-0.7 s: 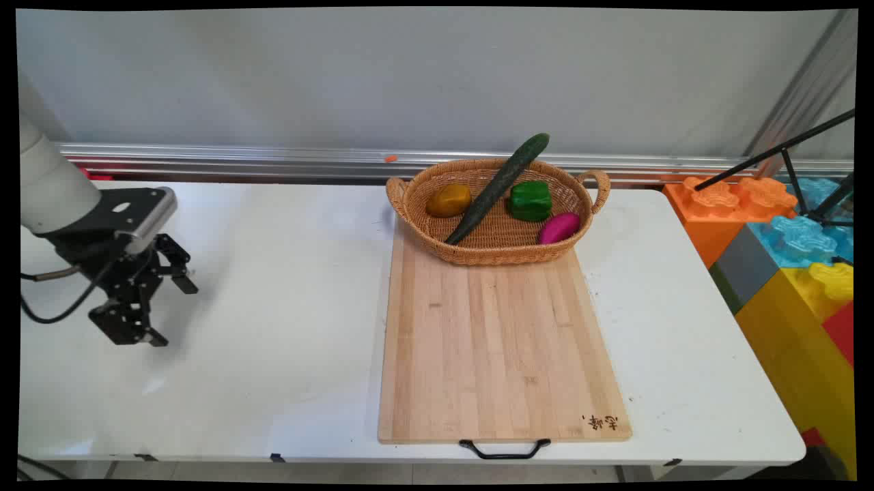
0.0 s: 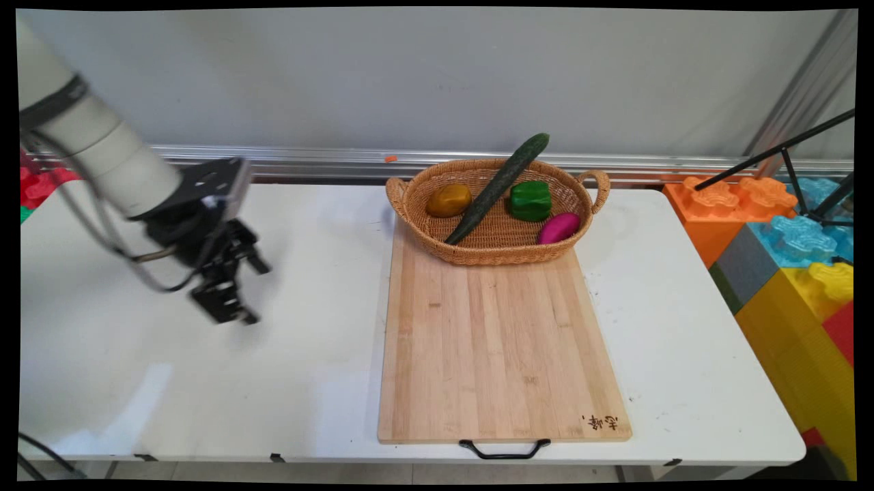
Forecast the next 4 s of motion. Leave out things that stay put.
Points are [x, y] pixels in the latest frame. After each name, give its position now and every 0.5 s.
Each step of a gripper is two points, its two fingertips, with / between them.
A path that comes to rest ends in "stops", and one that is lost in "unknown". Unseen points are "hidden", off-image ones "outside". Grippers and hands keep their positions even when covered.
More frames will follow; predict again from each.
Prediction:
yellow-brown potato: [448, 200] [448, 200] [448, 200] [449, 200] [452, 198] [455, 197] [472, 170] [515, 204] [543, 262]
robot gripper: [254, 321]/[268, 270] [320, 277]/[328, 236] [387, 234]/[388, 202] [442, 200]/[437, 176] [451, 204]/[446, 181] [460, 208]/[454, 187] [479, 182]/[472, 163] [525, 218]/[516, 195] [551, 277]/[543, 252]

